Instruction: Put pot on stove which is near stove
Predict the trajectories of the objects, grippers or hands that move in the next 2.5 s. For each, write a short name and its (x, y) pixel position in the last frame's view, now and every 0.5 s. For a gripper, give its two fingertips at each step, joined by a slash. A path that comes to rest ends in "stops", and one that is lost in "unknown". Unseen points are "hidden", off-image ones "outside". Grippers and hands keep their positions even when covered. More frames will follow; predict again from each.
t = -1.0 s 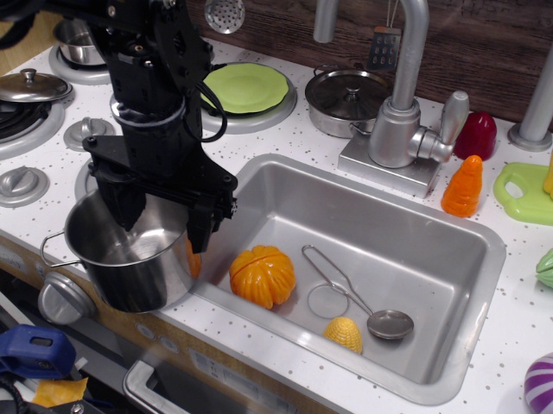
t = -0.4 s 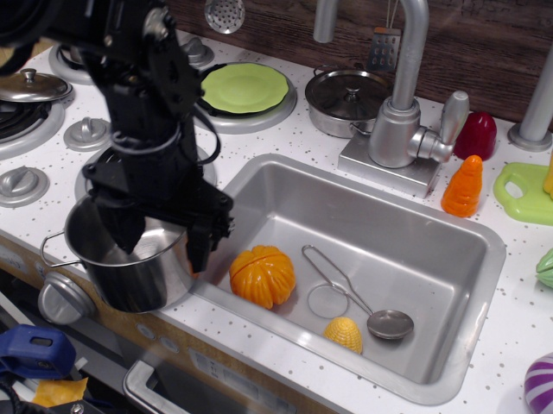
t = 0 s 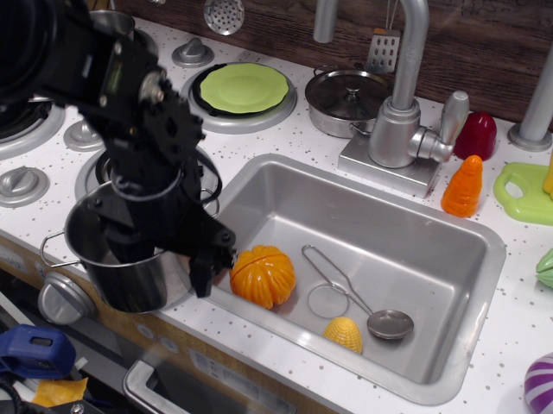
tall steel pot: (133, 247) (120, 258) (105, 224) (103, 154) (130, 145) (150, 142)
black gripper: (135, 275)/(202, 297) (157, 286)/(179, 295) (147, 248)/(158, 254) (138, 178)/(148, 185) (151, 166)/(162, 173) (169, 163)/(179, 170)

